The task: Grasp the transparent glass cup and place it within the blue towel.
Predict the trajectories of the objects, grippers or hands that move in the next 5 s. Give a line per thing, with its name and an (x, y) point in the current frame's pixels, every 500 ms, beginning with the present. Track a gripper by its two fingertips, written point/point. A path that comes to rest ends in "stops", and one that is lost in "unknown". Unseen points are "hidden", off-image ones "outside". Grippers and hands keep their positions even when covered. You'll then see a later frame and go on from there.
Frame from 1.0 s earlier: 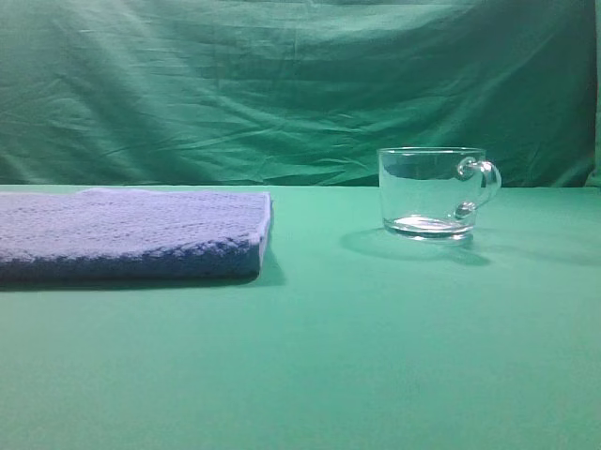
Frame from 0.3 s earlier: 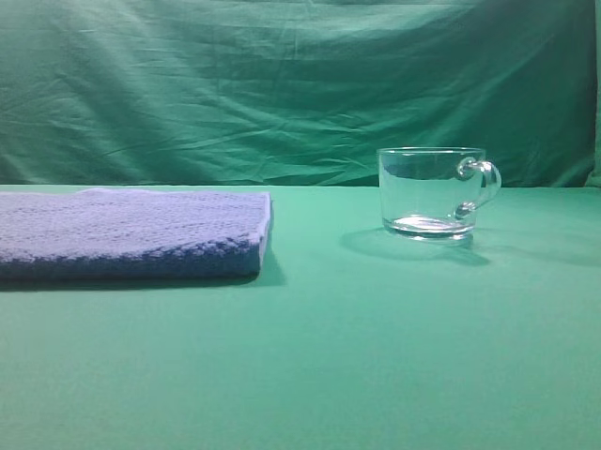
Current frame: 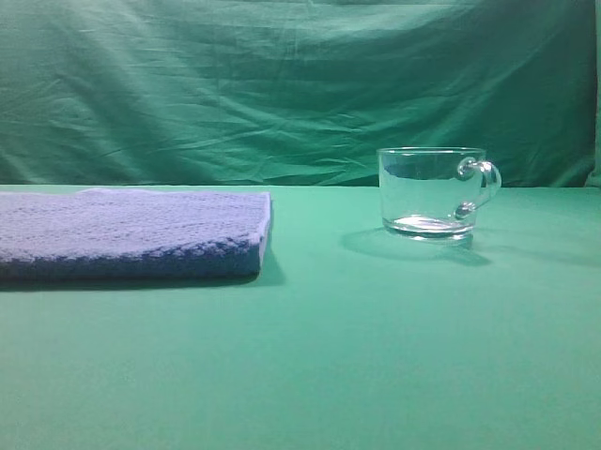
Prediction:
transparent glass cup: (436, 191) (436, 191) (436, 191) (436, 191) (436, 191) (436, 191) (423, 179) (383, 139) (337, 106) (218, 137) (100, 169)
black robot gripper: outside outside outside outside outside outside (432, 144)/(507, 150) (407, 130)/(452, 132) (376, 119)/(393, 119) (258, 149)/(276, 147) (141, 180)/(160, 176)

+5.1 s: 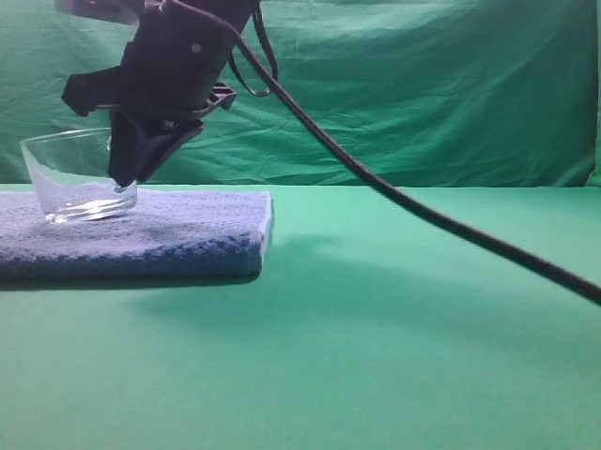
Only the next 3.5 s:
black robot gripper: (122, 185)/(141, 181) (86, 181)/(162, 164) outside outside outside outside outside outside

